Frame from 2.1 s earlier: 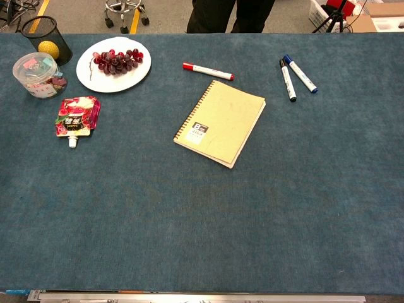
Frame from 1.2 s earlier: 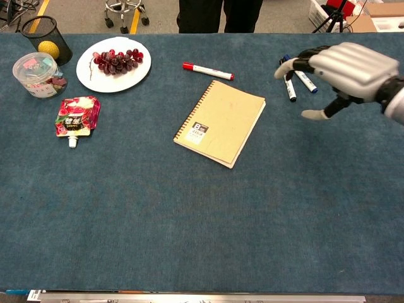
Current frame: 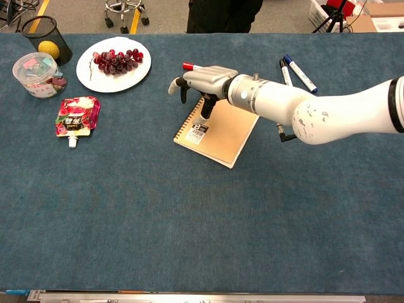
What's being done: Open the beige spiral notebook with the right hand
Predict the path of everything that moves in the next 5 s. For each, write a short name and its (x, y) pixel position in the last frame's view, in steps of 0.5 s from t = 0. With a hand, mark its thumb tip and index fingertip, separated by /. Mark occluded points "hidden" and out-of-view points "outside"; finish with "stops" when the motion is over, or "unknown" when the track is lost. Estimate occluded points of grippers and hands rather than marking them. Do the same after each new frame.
beige spiral notebook: (220, 122) (220, 122) (239, 128) (239, 128) (239, 128) (239, 128) (237, 125) (231, 120) (229, 117) (242, 118) (285, 129)
five-fingered robot hand: (194, 122)/(170, 92) (199, 131)/(175, 104) (235, 136)/(207, 107) (265, 142)/(242, 117) (271, 148)/(251, 128) (266, 153)/(246, 134) (259, 150)/(244, 135) (252, 139)/(241, 133) (248, 126)/(239, 124) (260, 116)/(253, 116) (295, 109)/(289, 114)

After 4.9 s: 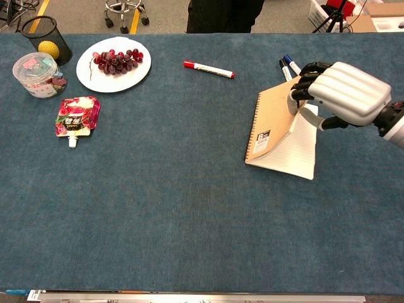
beige spiral notebook: (282, 129) (297, 130) (281, 133) (275, 138) stops
five-fingered robot hand: (300, 110)/(294, 114) (277, 105)/(271, 114) (238, 126)/(226, 122) (230, 143)/(197, 115) (237, 133)/(195, 89) (274, 111)/(239, 55) (321, 92)/(293, 19) (329, 94)/(304, 23) (322, 118)/(293, 59) (321, 129)/(289, 73) (318, 112)/(288, 48)

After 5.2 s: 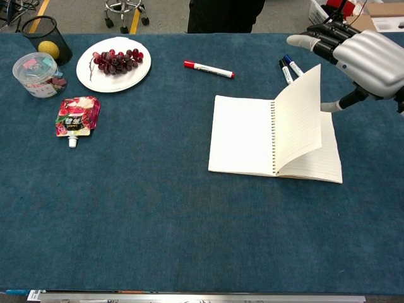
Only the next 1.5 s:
five-fingered robot hand: (317, 107)/(288, 40) (323, 84)/(302, 3) (292, 116)/(261, 56) (284, 140)/(253, 95)

